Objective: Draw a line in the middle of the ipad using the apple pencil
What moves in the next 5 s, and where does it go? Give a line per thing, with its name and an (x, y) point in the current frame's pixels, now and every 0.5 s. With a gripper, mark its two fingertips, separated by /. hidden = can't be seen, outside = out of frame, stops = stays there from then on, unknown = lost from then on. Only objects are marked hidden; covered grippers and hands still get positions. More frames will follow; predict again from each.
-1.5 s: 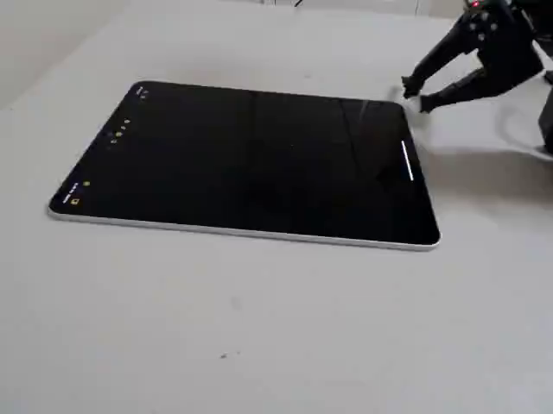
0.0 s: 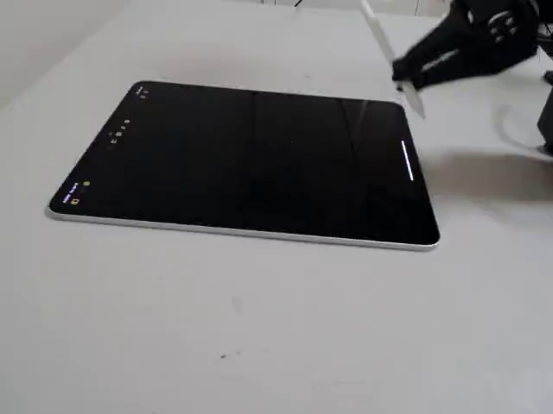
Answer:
white Apple Pencil: (392, 58) (321, 45) (249, 32) (197, 33) (177, 54) (174, 62) (177, 62) (198, 62) (229, 64) (264, 66) (293, 68)
black robot gripper: (396, 69)/(402, 84) (322, 63)/(330, 67) (248, 57)/(258, 50) (197, 65)/(208, 50) (180, 94)/(189, 77) (177, 103)/(187, 85) (181, 104)/(191, 86) (202, 105)/(213, 87) (233, 106)/(243, 89) (268, 108)/(276, 91) (295, 109)/(305, 92)

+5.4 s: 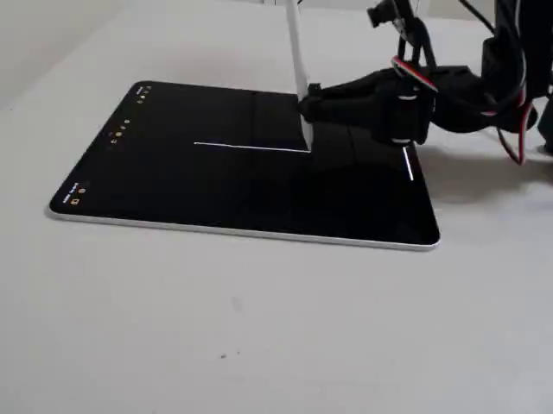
white Apple Pencil: (299, 69) (299, 69) (299, 69) (288, 24) (344, 17) (393, 14) (408, 51) (408, 85) (410, 91) stops
black robot gripper: (302, 109)/(310, 93) (302, 109)/(310, 93) (302, 109)/(310, 93) (285, 50)/(297, 39) (340, 14)/(340, 16) (385, 1)/(385, 12) (405, 51)/(412, 67) (408, 92)/(419, 109) (409, 98)/(420, 115) stops

